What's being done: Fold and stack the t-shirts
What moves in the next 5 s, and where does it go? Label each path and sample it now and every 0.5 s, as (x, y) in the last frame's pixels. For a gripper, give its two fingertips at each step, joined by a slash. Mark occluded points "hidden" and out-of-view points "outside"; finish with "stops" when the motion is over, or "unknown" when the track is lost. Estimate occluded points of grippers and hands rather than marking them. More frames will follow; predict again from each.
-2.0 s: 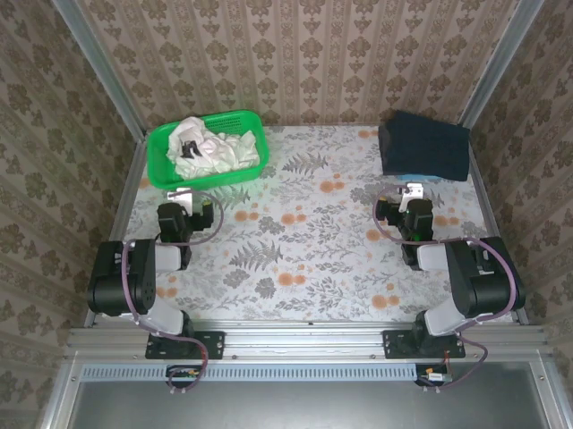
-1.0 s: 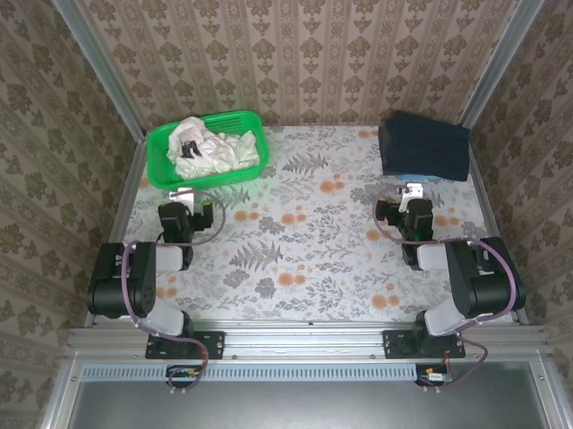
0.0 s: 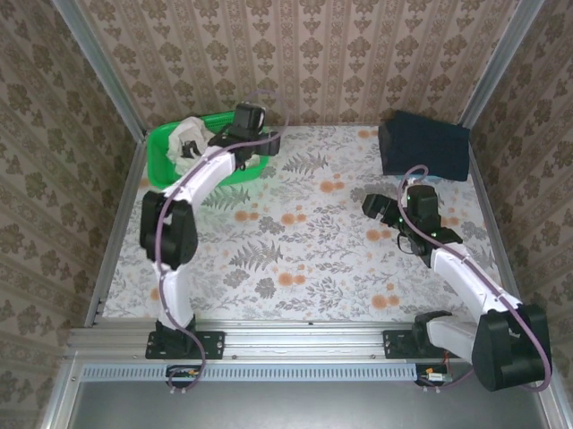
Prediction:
green plastic basket: (208, 149) (206, 152) (201, 155) (186, 162) (155, 166) (146, 166) (146, 164) (145, 163) (145, 163) (147, 156) (149, 156)
white t-shirt with robot arm print: (201, 147) (201, 149) (194, 152) (177, 159) (145, 172) (137, 174) (138, 173) (139, 172) (139, 172) (141, 164) (143, 164)
crumpled white t-shirt: (219, 153) (218, 156) (213, 158) (197, 163) (161, 167) (151, 169) (151, 168) (150, 167) (150, 167) (152, 163) (154, 162)
robot's left gripper: (243, 137)/(271, 140) (253, 168)/(277, 184) (205, 173)/(224, 193) (208, 179)/(214, 184) (193, 174)/(197, 176) (181, 159)/(184, 160) (181, 153)/(188, 155) (174, 150)/(206, 157) (153, 249)/(175, 229) (159, 213)/(169, 202) (163, 210)/(176, 198)
robot's right gripper: (368, 200)/(395, 210) (370, 206)/(398, 214) (368, 211)/(396, 219) (369, 209)/(396, 217) (369, 211)/(396, 218) stops

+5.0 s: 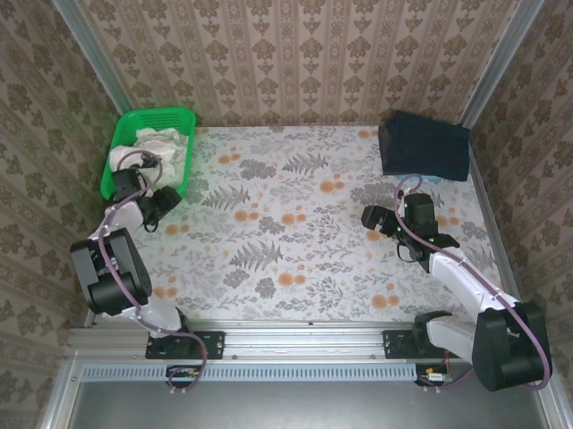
white t-shirt with robot arm print: (143, 164) (143, 164) (143, 164) (148, 152) (176, 134) (261, 163) (295, 206) (295, 207) stops
robot's left gripper: (163, 210)/(176, 198) (126, 179)/(155, 162) (138, 173)/(162, 159) (151, 147)/(152, 147) (147, 81)/(148, 81) (258, 107)/(259, 108) (236, 197)/(259, 198) (265, 235)/(286, 239) (262, 225)/(262, 225) (203, 181)/(203, 181) (217, 187)/(218, 187)
robot's right gripper: (367, 213)/(394, 221) (366, 213)/(393, 221) (366, 213)/(393, 221) (366, 213)/(393, 221) (364, 211)/(390, 219) (361, 208)/(386, 215) (345, 234)/(370, 238) (352, 231)/(375, 234) (370, 231)/(370, 231) (398, 177)/(399, 177) (385, 188)/(396, 192)

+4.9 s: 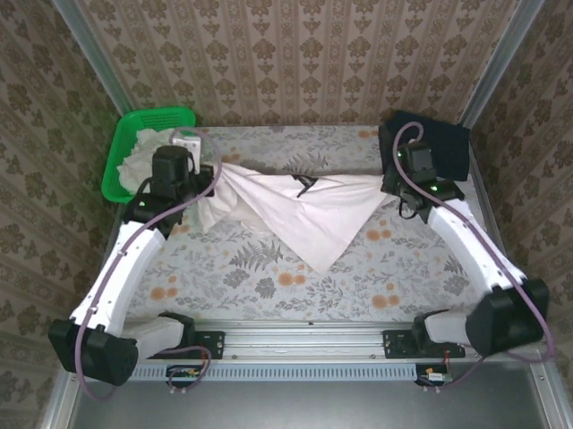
white t-shirt with robot arm print: (297, 208) (300, 215) (300, 215) (300, 215) (300, 214) (291, 208) (284, 169) (284, 137) (293, 172) (299, 207) (297, 210)
robot's left gripper: (204, 169)/(205, 169) (229, 216)/(234, 216) (207, 214)/(234, 212) (227, 226)/(248, 226) (233, 213)/(236, 213) (204, 202)/(205, 202) (184, 107)/(185, 107) (167, 36)/(167, 36) (223, 204)/(223, 204) (224, 238)/(247, 243) (219, 212)/(234, 209)
robot's right gripper: (394, 177)/(397, 178) (333, 230)/(354, 230) (315, 258)/(332, 255) (313, 268)/(332, 262) (330, 262)/(332, 261) (368, 208)/(369, 208) (395, 142)/(397, 142) (404, 68)/(405, 68) (384, 213)/(385, 213) (382, 226)/(400, 230) (341, 219)/(359, 221)

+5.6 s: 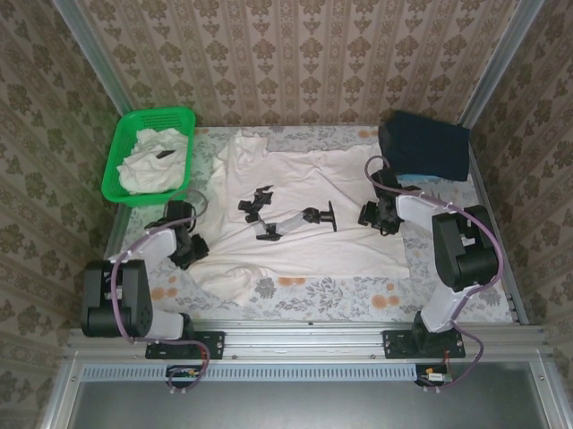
robot's left gripper: (193, 259)/(200, 255) (181, 255)/(195, 247) (226, 193)/(241, 188) (219, 181)/(231, 176) (233, 159)/(249, 154) (236, 153)/(249, 148) (238, 146)/(250, 140) (222, 146)/(247, 138) (226, 269)/(250, 268) (230, 306)/(250, 309) (241, 294)/(255, 297)
robot's right gripper: (366, 221)/(383, 227) (362, 215)/(380, 220) (357, 214)/(375, 219) (367, 224)/(385, 231) (355, 185)/(373, 191) (349, 168)/(365, 174) (365, 155)/(377, 164) (356, 161)/(374, 170) (394, 256)/(416, 266) (398, 263)/(416, 274) (393, 260)/(409, 271)

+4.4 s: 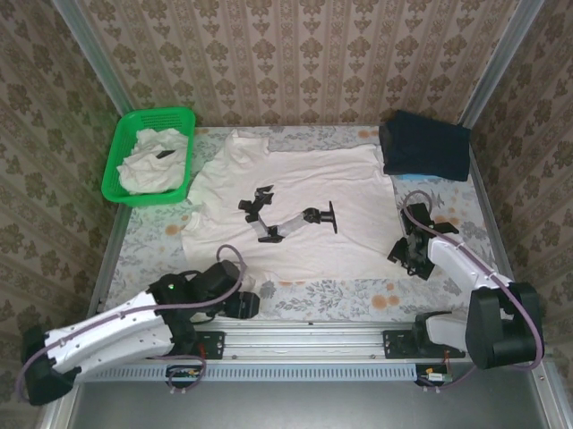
white t-shirt with robot arm print: (294, 216) (294, 216) (294, 216) (294, 216) (294, 216) (294, 216) (294, 216) (294, 216) (293, 213) (293, 211) (293, 203)
robot's left gripper: (235, 302)/(255, 305) (235, 293)/(252, 296) (244, 303)/(254, 306) (246, 305)/(246, 306) (242, 301)/(257, 305) (247, 307)/(247, 307) (241, 303)/(241, 303) (229, 295)/(230, 295) (220, 284)/(220, 284) (211, 258)/(211, 258) (222, 207)/(222, 207)
robot's right gripper: (398, 260)/(417, 271) (396, 261)/(410, 270) (392, 263)/(409, 274) (393, 265)/(406, 273) (393, 266)/(405, 274) (394, 266)/(403, 272) (397, 268)/(399, 269) (400, 267)/(415, 277) (405, 278)/(409, 280) (404, 255)/(404, 256) (393, 215)/(393, 215)

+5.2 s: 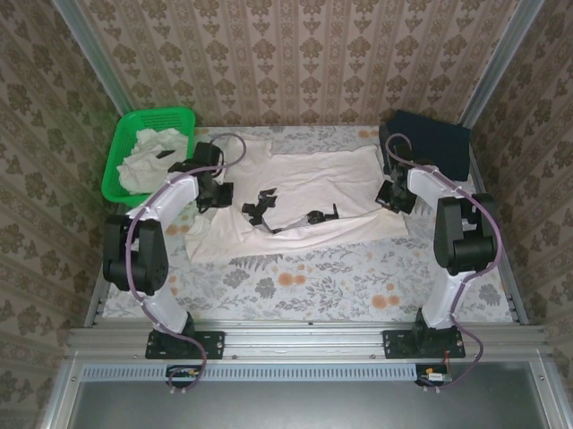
robot's left gripper: (224, 202)/(225, 202) (224, 192)/(225, 191) (216, 197)/(216, 197) (206, 229)/(207, 229) (206, 233)/(206, 233) (215, 205)/(215, 205) (220, 190)/(220, 190) (204, 200)/(222, 199) (210, 249)/(222, 246) (199, 260)/(209, 257) (191, 259)/(199, 257)
robot's right gripper: (390, 208)/(390, 208) (396, 207)/(397, 207) (394, 214)/(395, 214) (399, 228)/(400, 228) (401, 231)/(402, 232) (400, 213)/(400, 213) (395, 209)/(403, 213) (368, 219)/(380, 222) (379, 227)/(389, 233) (384, 237)/(396, 243) (371, 231)/(387, 235)

